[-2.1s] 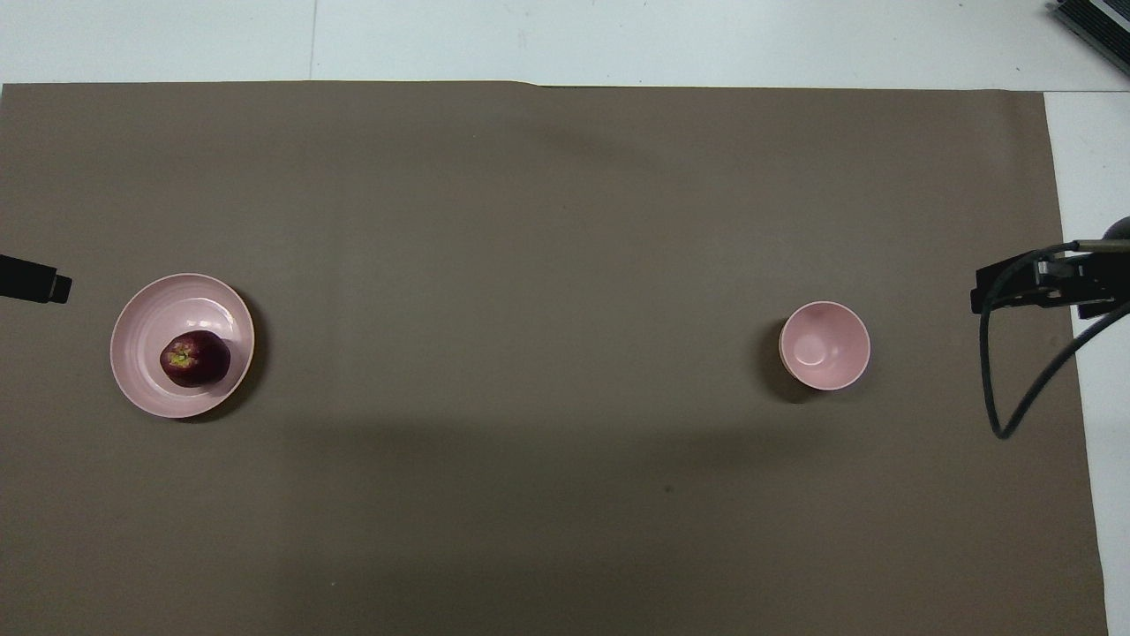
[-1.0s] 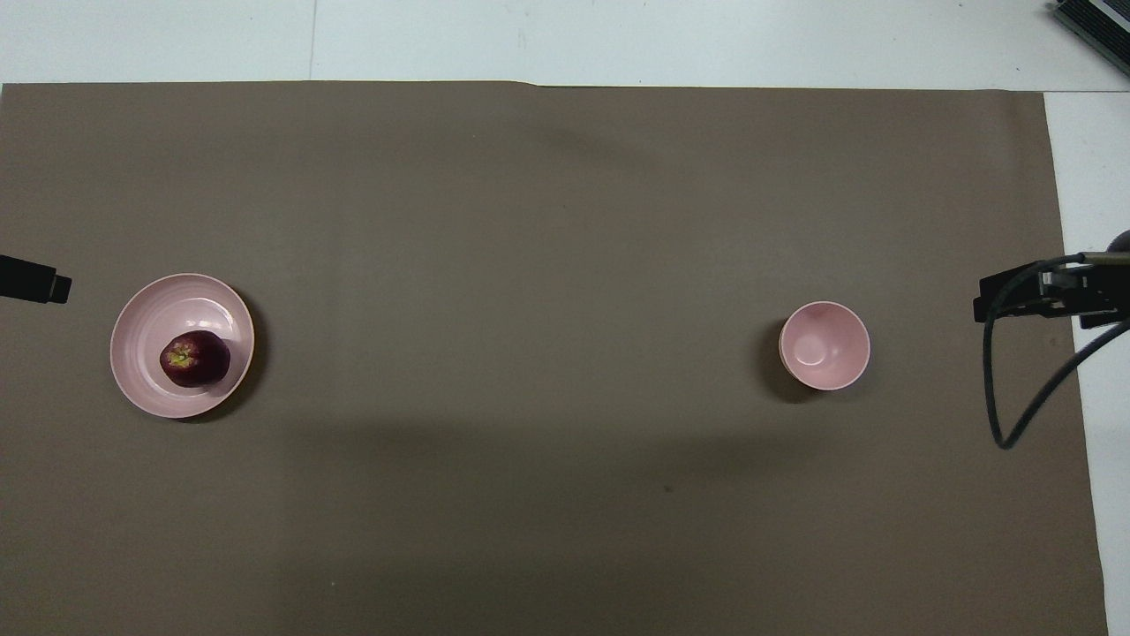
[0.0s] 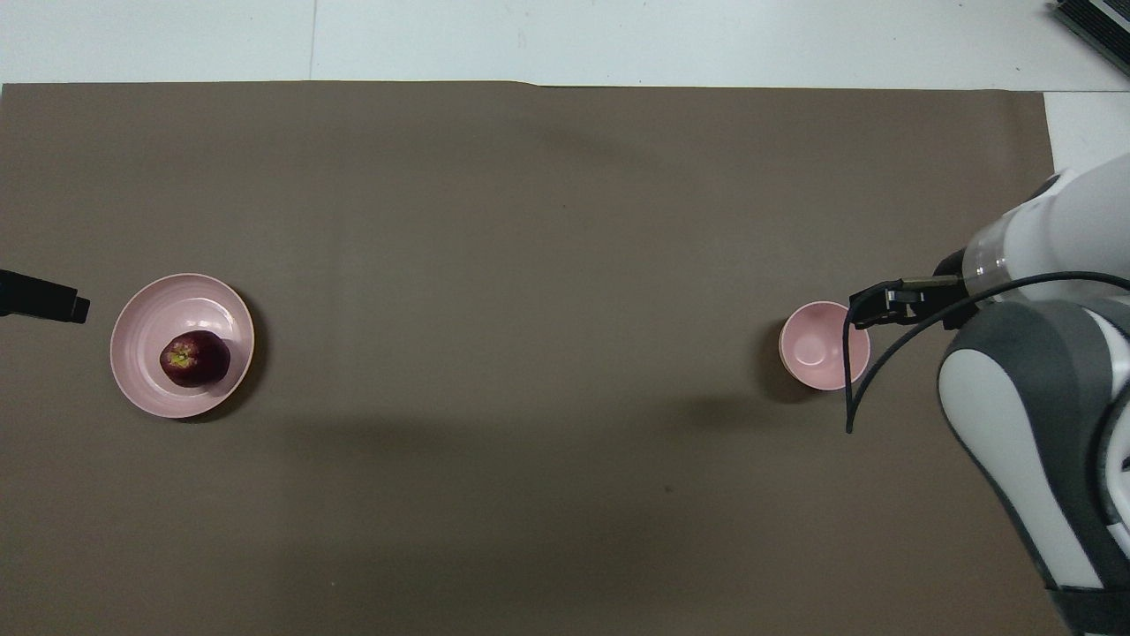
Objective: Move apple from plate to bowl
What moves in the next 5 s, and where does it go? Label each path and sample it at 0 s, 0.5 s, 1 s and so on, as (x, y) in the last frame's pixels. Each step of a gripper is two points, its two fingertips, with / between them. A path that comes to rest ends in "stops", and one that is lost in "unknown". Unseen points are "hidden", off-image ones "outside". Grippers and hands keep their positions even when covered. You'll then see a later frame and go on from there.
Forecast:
dark red apple: (194, 359) (194, 359) (194, 359) (194, 359) (192, 354) (222, 345) (302, 336) (396, 330) (457, 330) (478, 334) (478, 334)
robot's left gripper: (75, 310)/outside (112, 322)/(30, 309) (169, 347)/(98, 334) (206, 351)/(141, 343) (210, 352)/(155, 346) (213, 340)/(168, 335) (307, 325)/(269, 328) (418, 322)/(381, 330) (472, 317)/(434, 328) (492, 318)/(455, 332) (492, 318)/(455, 332)
robot's right gripper: (943, 318)/(861, 318) (864, 328)/(790, 318) (750, 344)/(686, 317) (678, 364)/(625, 323) (621, 371)/(583, 318) (604, 368)/(570, 310) (555, 365)/(529, 300) (500, 365)/(484, 295) (494, 370)/(478, 300) (498, 369)/(484, 298) (496, 359)/(485, 304)

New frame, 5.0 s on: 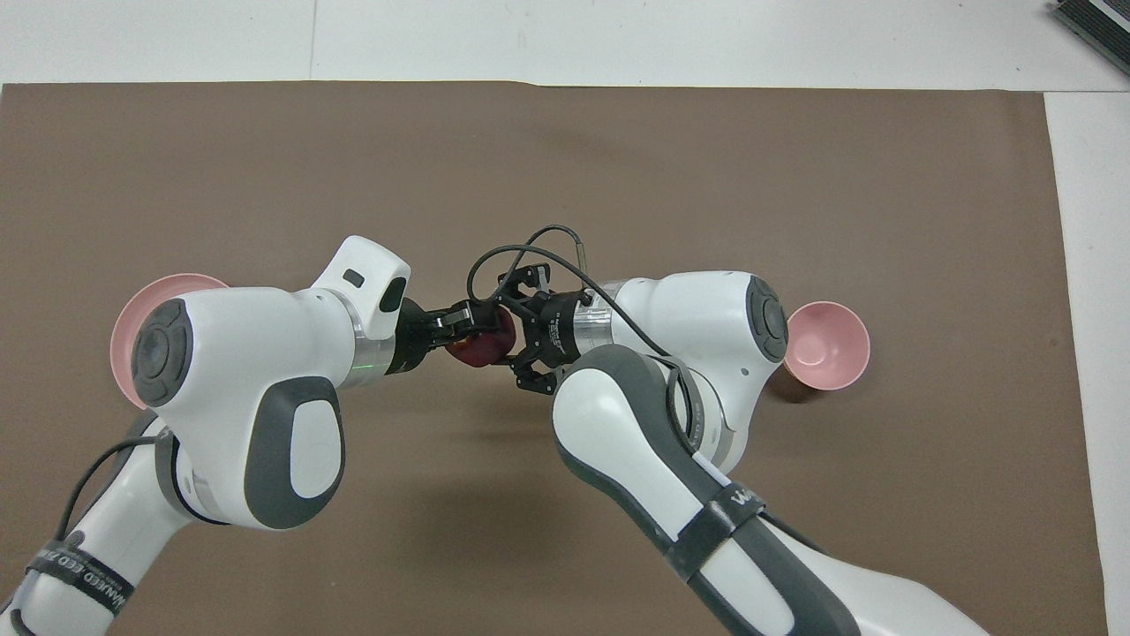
dark red apple: (478, 334) (480, 332) (485, 328) (537, 320) (649, 314) (765, 320) (826, 349) (829, 362) (821, 355) stops
robot's left gripper: (492, 318)/(455, 332) (493, 317)/(456, 331) (501, 310)/(448, 332) (464, 316)/(404, 335) (330, 300)/(263, 302) (178, 222)/(94, 214) (53, 242)/outside (44, 284)/outside (54, 295)/outside (52, 296)/outside (52, 306)/outside
robot's right gripper: (495, 359)/(485, 305) (496, 356)/(486, 305) (501, 352)/(492, 300) (561, 339)/(544, 292) (674, 316)/(639, 282) (791, 303)/(747, 290) (855, 333)/(809, 331) (857, 352)/(813, 352) (887, 322)/(818, 321) (942, 293)/(864, 291) (1043, 311)/(948, 303)

